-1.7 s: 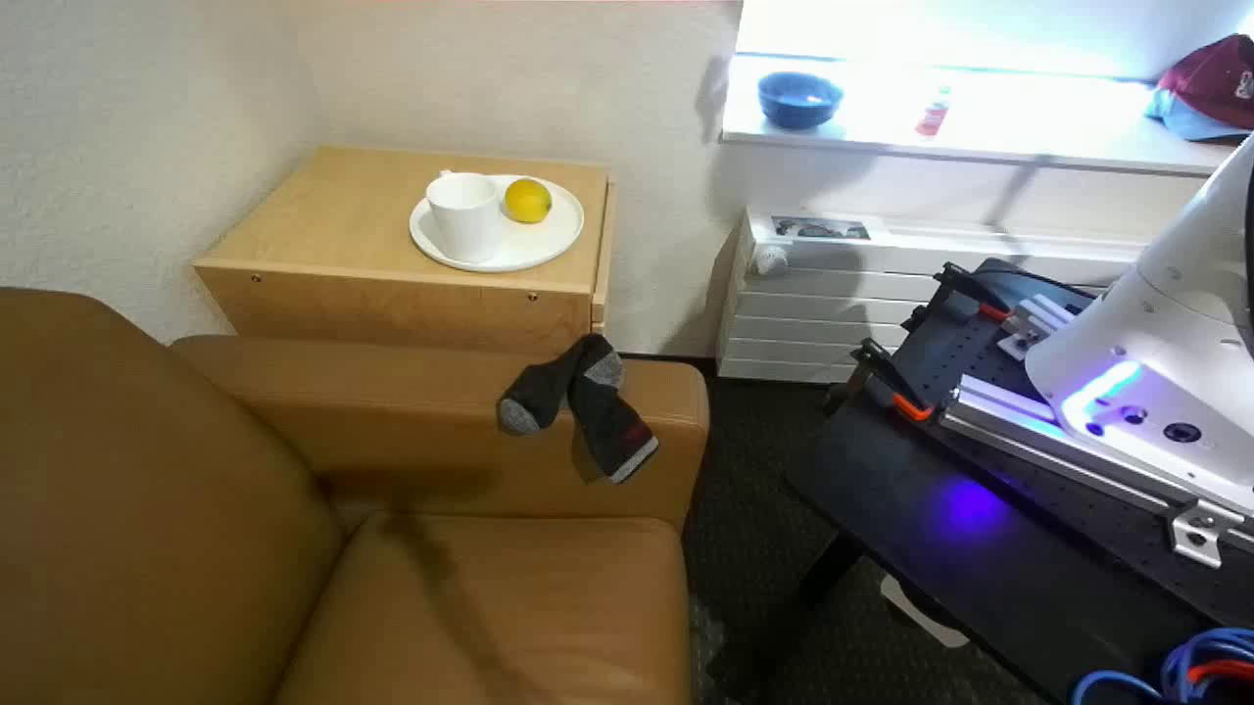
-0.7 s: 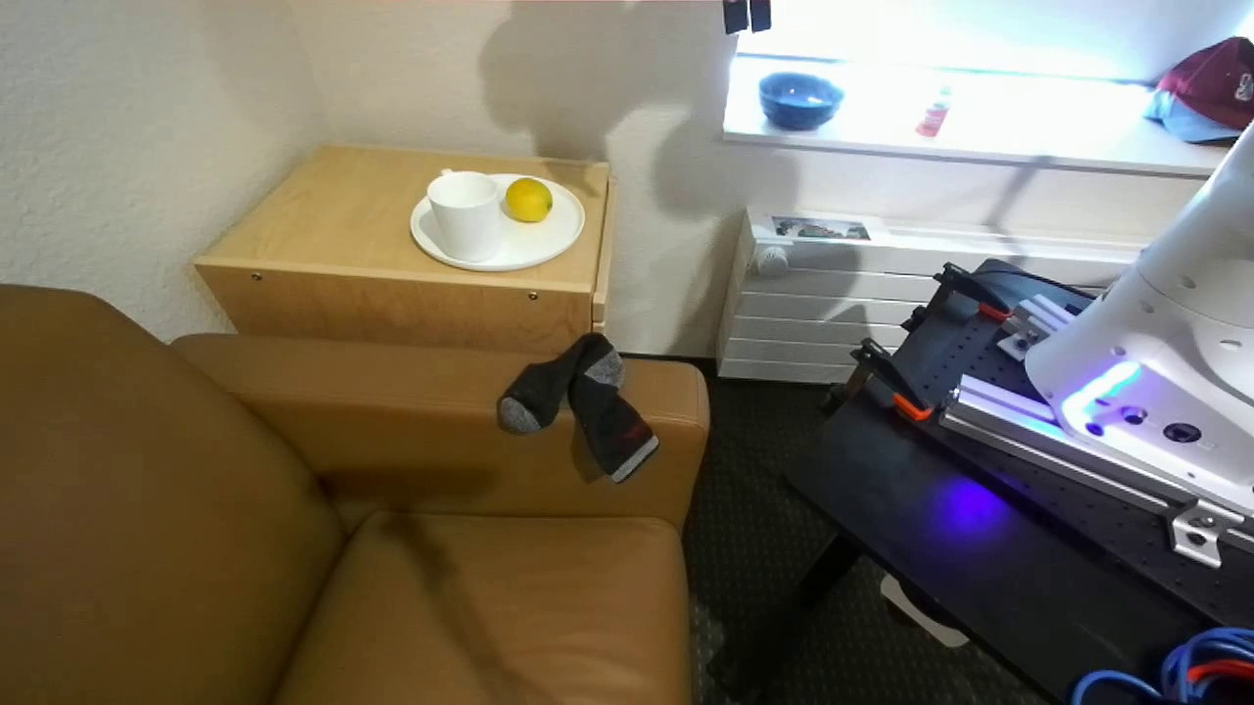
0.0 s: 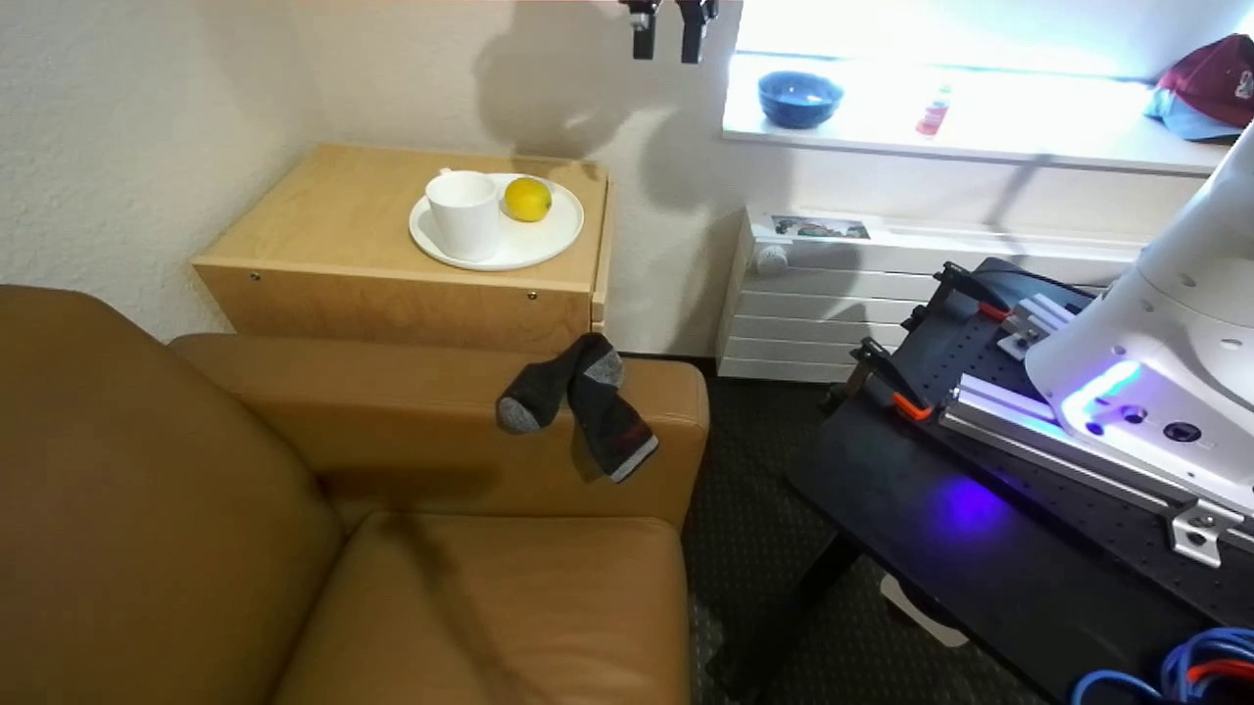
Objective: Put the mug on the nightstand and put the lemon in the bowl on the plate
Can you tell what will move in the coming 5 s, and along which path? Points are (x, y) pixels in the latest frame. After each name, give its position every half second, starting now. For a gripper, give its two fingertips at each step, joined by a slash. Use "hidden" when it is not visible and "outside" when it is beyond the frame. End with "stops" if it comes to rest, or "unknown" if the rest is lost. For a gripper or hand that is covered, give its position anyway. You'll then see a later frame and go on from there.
yellow lemon: (527, 200) (527, 200) (527, 200) (527, 200) (527, 200) (527, 200) (527, 200) (529, 200) (530, 200) (535, 186) (546, 146)
gripper: (687, 64)/(646, 62) (630, 89)/(581, 108) (619, 101)/(567, 117) (588, 127)/(534, 138) (576, 142)/(522, 155) (569, 168)/(516, 177) (556, 182)/(502, 184) (555, 186)/(501, 189) (557, 196)/(508, 199) (552, 198)/(512, 201) (556, 153)/(515, 155)

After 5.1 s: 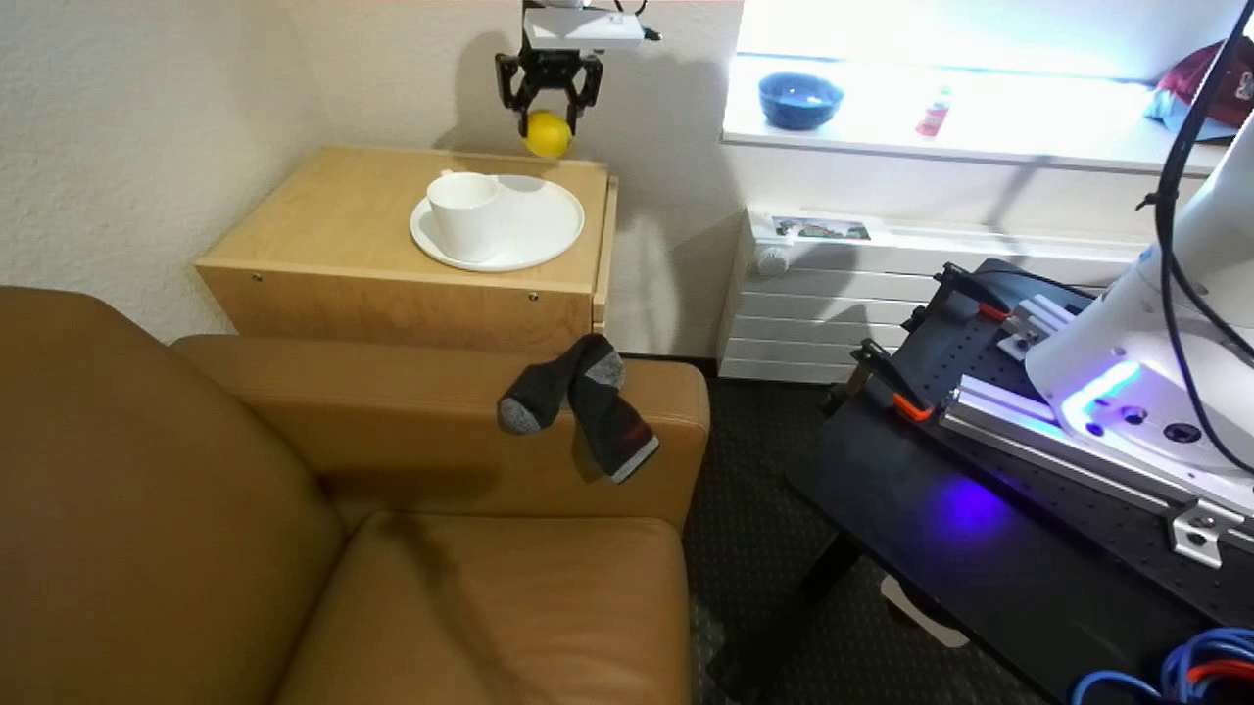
yellow lemon: (549, 135) (609, 116) (669, 96) (735, 91) (856, 89) (863, 99) (897, 105) (893, 110) (883, 115) stops
gripper: (567, 132)/(525, 135) (657, 94)/(612, 96) (716, 85)/(669, 80) (757, 90)/(714, 86) (884, 87)/(845, 81) (882, 102)/(847, 93) (909, 112)/(886, 100) (906, 115)/(898, 103) (890, 121)/(887, 109) (875, 125)/(880, 111) (870, 118)/(880, 105)

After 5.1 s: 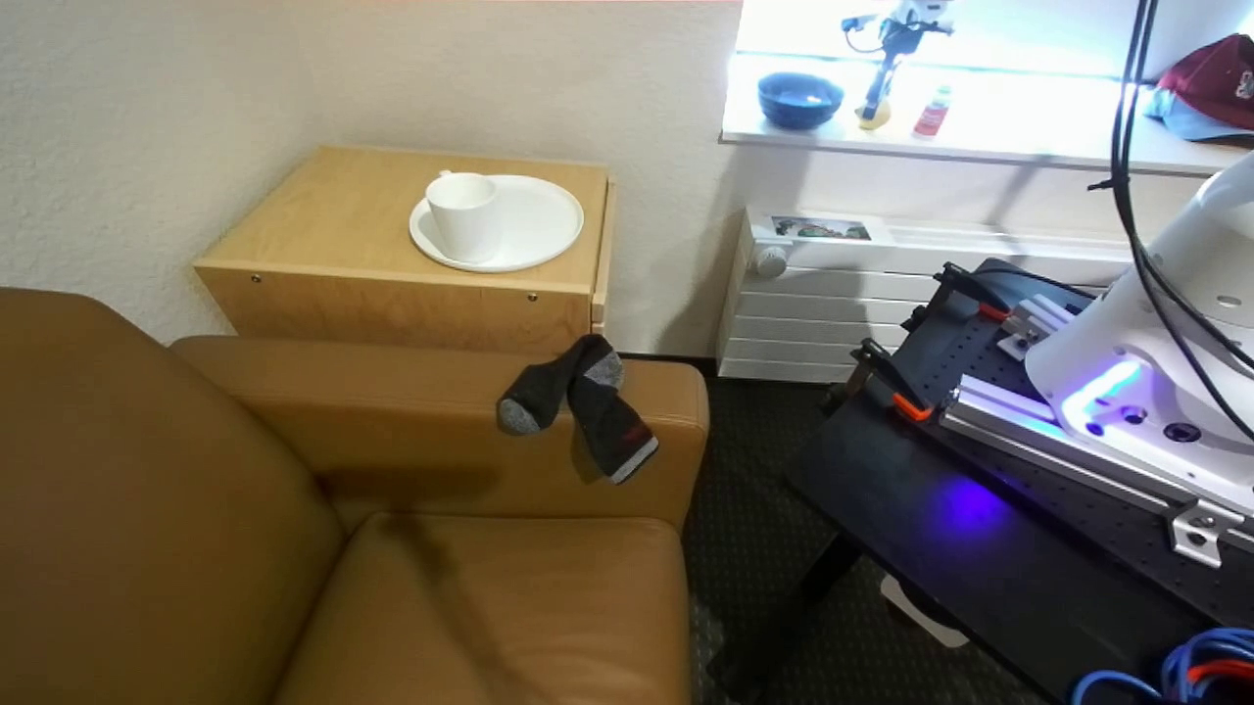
gripper: (869, 118)/(880, 105) (871, 112)/(885, 98) (910, 66)/(912, 52) (937, 54)/(916, 43) (915, 62)/(885, 51) (837, 80)/(789, 73) (817, 79)/(764, 73) (698, 80)/(629, 76) (691, 85)/(622, 79) (599, 141)/(529, 133) (590, 152)/(520, 146)

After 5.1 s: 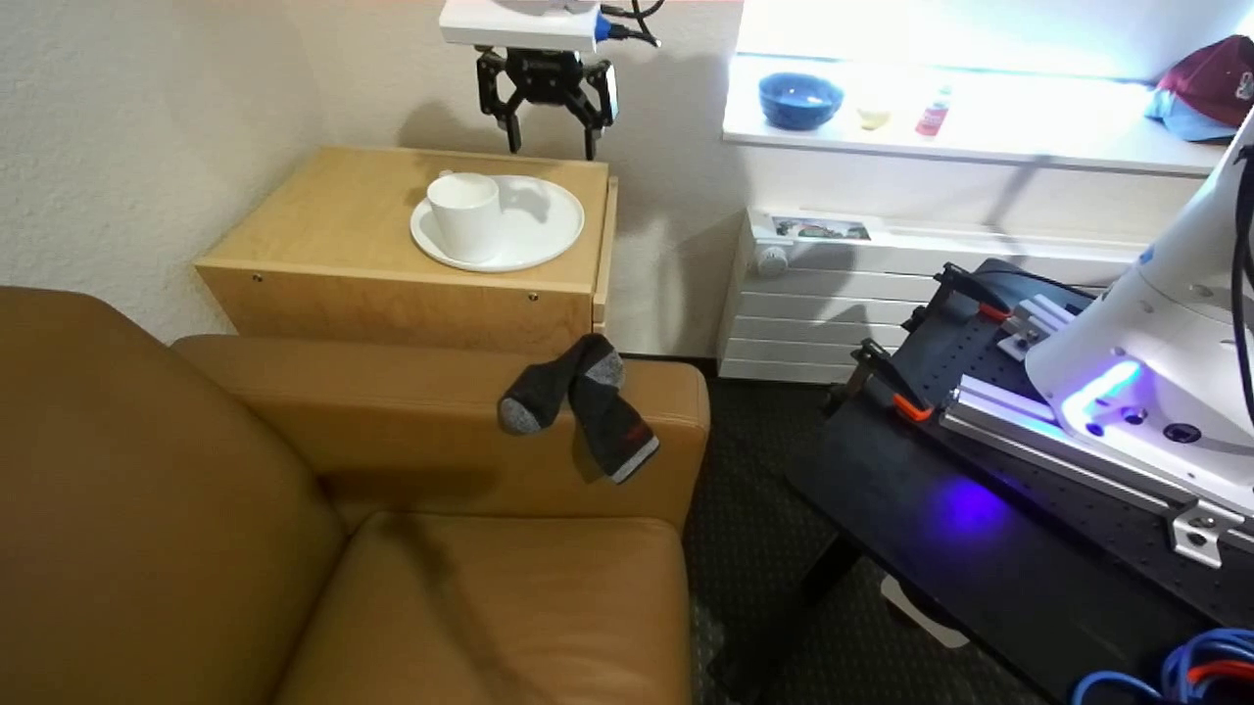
white mug: (464, 213) (464, 213) (464, 213) (464, 213) (464, 213) (475, 215) (480, 178) (499, 120) (527, 115) (555, 111) (573, 119)
gripper: (588, 155)/(518, 149) (542, 184)/(478, 167) (524, 206)/(463, 189) (539, 216)/(479, 202) (529, 220)/(488, 210) (511, 218)/(504, 216) (503, 195)/(499, 194) (545, 101)/(542, 99) (569, 115)/(566, 114) (596, 113)/(594, 111) (587, 119)/(585, 117)

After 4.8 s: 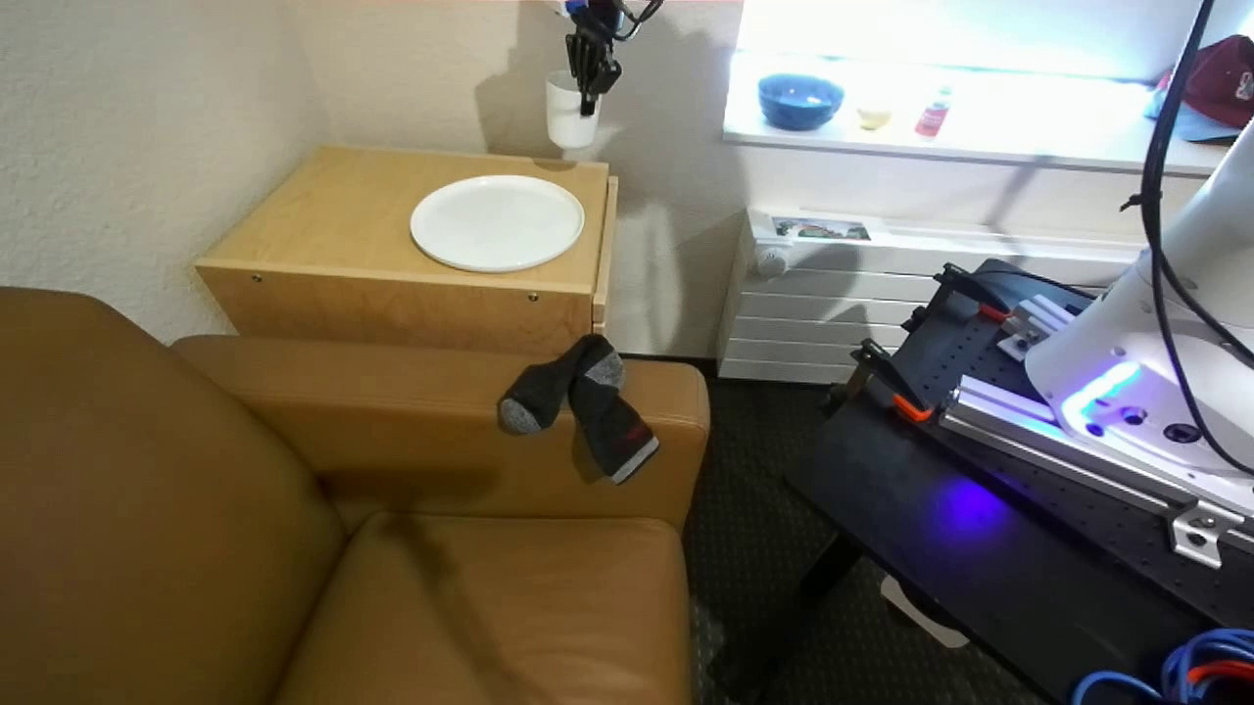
white mug: (572, 108) (574, 135) (568, 147) stops
gripper: (587, 113)/(585, 112) (590, 140)/(588, 139) (581, 151)/(580, 149) (575, 155)/(571, 151) (577, 141)/(558, 124) (590, 76)/(550, 55) (725, 45)/(680, 39) (748, 42)/(708, 32) (774, 66)/(757, 54) (780, 76)/(784, 58) (818, 98)/(835, 80)

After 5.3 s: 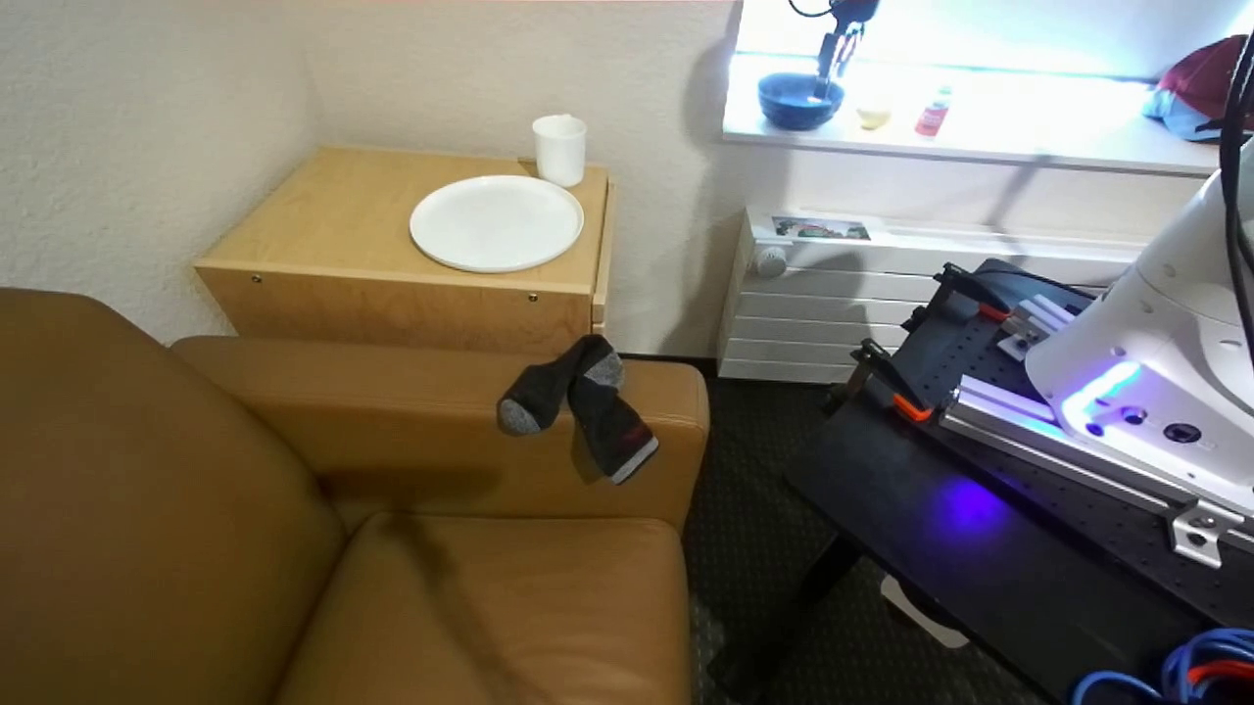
dark blue bowl: (799, 100) (799, 100) (799, 100) (799, 100) (799, 100) (799, 100) (801, 99) (804, 96) (806, 82) (807, 60) (790, 70)
gripper: (821, 95)/(838, 78) (805, 98)/(825, 79) (773, 103)/(792, 87) (771, 110)/(788, 96) (772, 124)/(790, 110) (779, 129)/(791, 120) (779, 122)/(784, 117) (781, 109)/(784, 106) (801, 102)/(802, 100) (798, 83)/(799, 80) (793, 100)/(792, 96)

